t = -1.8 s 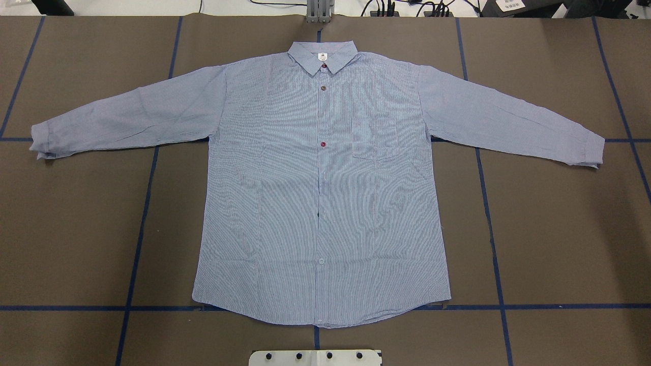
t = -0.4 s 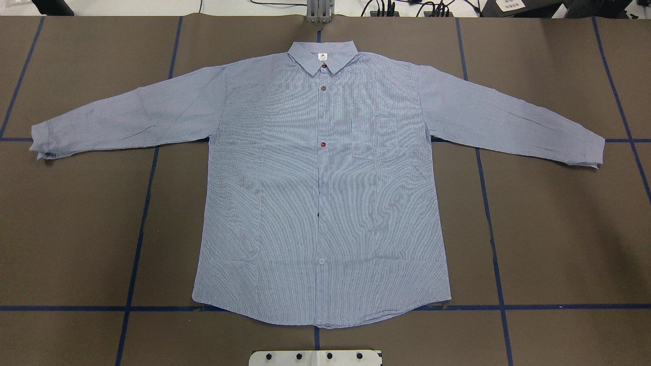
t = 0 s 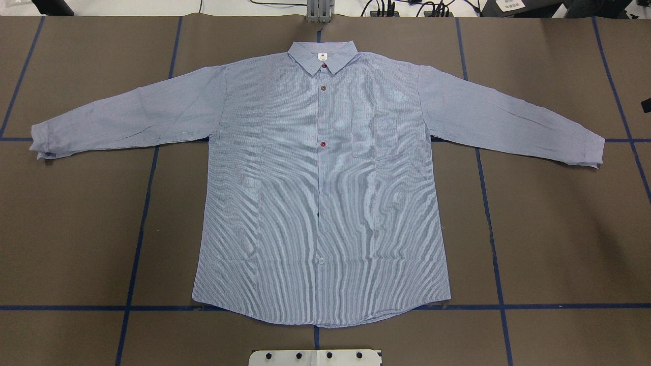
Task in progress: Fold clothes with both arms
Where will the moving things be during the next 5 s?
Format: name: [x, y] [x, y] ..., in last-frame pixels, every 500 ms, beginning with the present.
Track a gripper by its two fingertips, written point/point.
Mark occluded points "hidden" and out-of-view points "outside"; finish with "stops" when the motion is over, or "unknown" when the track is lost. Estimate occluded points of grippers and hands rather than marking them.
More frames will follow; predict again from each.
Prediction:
robot's right gripper: [643, 108]/outside [610, 125]/[644, 115] [579, 140]/[607, 123] [585, 158]/[606, 141] [587, 165]/[604, 149] [589, 167]/[605, 152] [590, 168]/[604, 155] [592, 167]/[603, 156] [594, 161]/[594, 160] [585, 148]/[585, 147] [521, 111]/[522, 111]

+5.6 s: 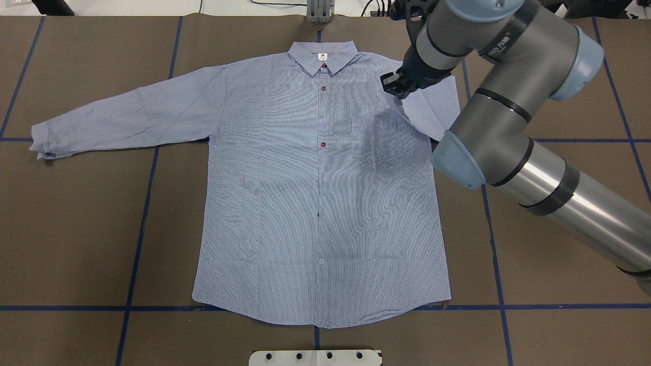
robot's left gripper: outside outside outside outside outside outside outside outside outside/[9, 125] [17, 133]/[49, 139] [30, 136]/[61, 143]
robot's right gripper: [398, 96]/[398, 96] [332, 79]/[333, 79] [290, 76]/[290, 76] [254, 83]/[267, 83] [227, 82]/[268, 81] [264, 80]/[307, 79] [380, 80]/[422, 72] [520, 103]/[560, 85] [607, 128]/[644, 108] [615, 133]/outside [615, 132]/outside

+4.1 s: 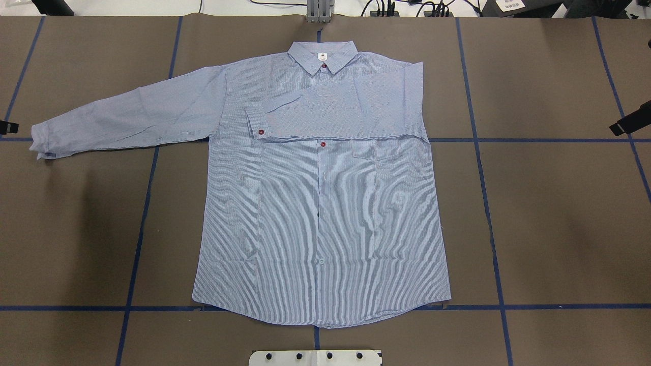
blue striped shirt: [299, 182] [299, 182] [299, 182] [299, 182] [299, 182] [298, 182] [303, 183] [311, 185] [314, 187] [317, 189] [319, 190]
robot's left gripper: outside/[17, 129] [22, 133]/[54, 140] [33, 138]/[62, 144] [34, 145]/[61, 151] [46, 148]/[54, 150] [60, 146]/[63, 146] [100, 108]/[103, 109] [186, 89]/[189, 89] [270, 93]/[273, 92] [312, 95]/[315, 94] [341, 113]/[364, 103]

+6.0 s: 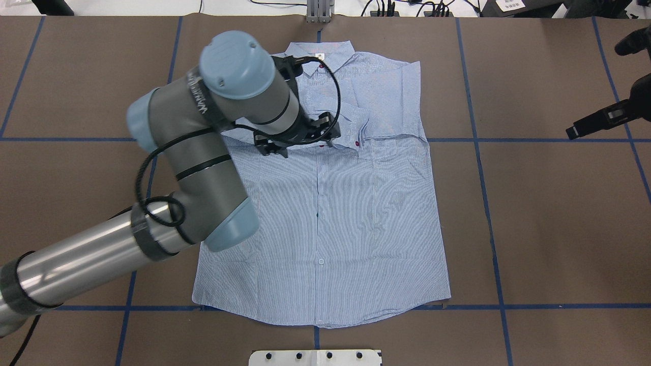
robot's left gripper: [290, 152]/[330, 143] [209, 194]/[252, 190] [167, 223]/[210, 222] [153, 266]/[192, 265] [175, 282]/[210, 280] [188, 288]/[207, 286] [190, 291]/[209, 290] [196, 291]/[210, 290] [200, 291]/[207, 291] [206, 293]/[207, 293] [210, 293]/[211, 293]
robot's right gripper: [570, 135]/[608, 121] [536, 178]/[573, 171] [484, 229]/[525, 226] [460, 263]/[501, 261] [456, 267]/[497, 264] [455, 267]/[497, 264] [455, 267]/[497, 265] [455, 267]/[497, 265] [455, 270]/[496, 269] [455, 276]/[496, 278] [442, 289]/[481, 292]

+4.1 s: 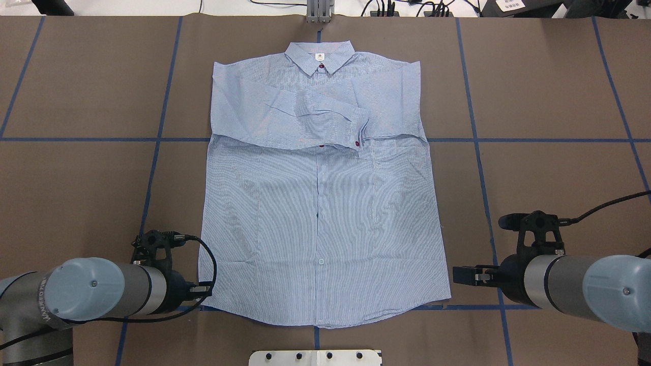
blue striped shirt: [319, 190] [320, 191] [321, 192] [321, 192] [321, 192] [321, 192] [321, 192] [321, 192] [319, 196] [313, 221] [307, 238]
robot's left gripper: [202, 292]/[206, 291] [207, 293]/[208, 293] [211, 293]/[212, 293] [212, 293]/[213, 293] [212, 293]/[213, 293] [212, 293]/[213, 293] [211, 293]/[212, 293] [210, 293]/[211, 293] [209, 301]/[209, 301] [179, 338]/[180, 338] [163, 325]/[164, 325]
robot's right gripper: [455, 272]/[496, 272] [453, 278]/[494, 280] [440, 293]/[478, 295] [437, 297]/[466, 299] [441, 296]/[461, 296] [440, 296]/[459, 297] [442, 296]/[455, 296] [447, 294]/[448, 294] [441, 293]/[441, 293] [458, 307]/[459, 307] [465, 276]/[466, 276]

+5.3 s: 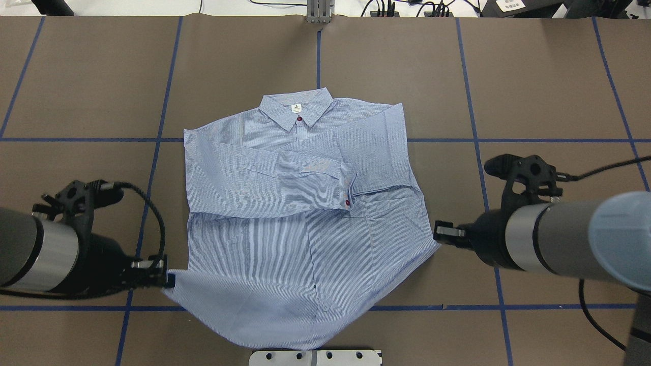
blue striped shirt: [303, 218] [304, 176] [306, 169] [305, 165] [303, 157] [299, 145] stops
robot's left gripper: [175, 257]/[175, 257] [169, 173]/[170, 173] [184, 128]/[184, 128] [201, 108]/[201, 108] [196, 93]/[196, 93] [182, 83]/[183, 83] [169, 88]/[196, 94] [149, 133]/[183, 139] [150, 189]/[182, 193] [173, 206]/[203, 208] [187, 208]/[208, 208]
robot's right gripper: [432, 218]/[433, 218] [433, 151]/[433, 151] [423, 116]/[424, 117] [413, 101]/[414, 101] [406, 87]/[407, 87] [411, 81]/[412, 82] [394, 83]/[414, 87] [397, 88]/[433, 95] stops

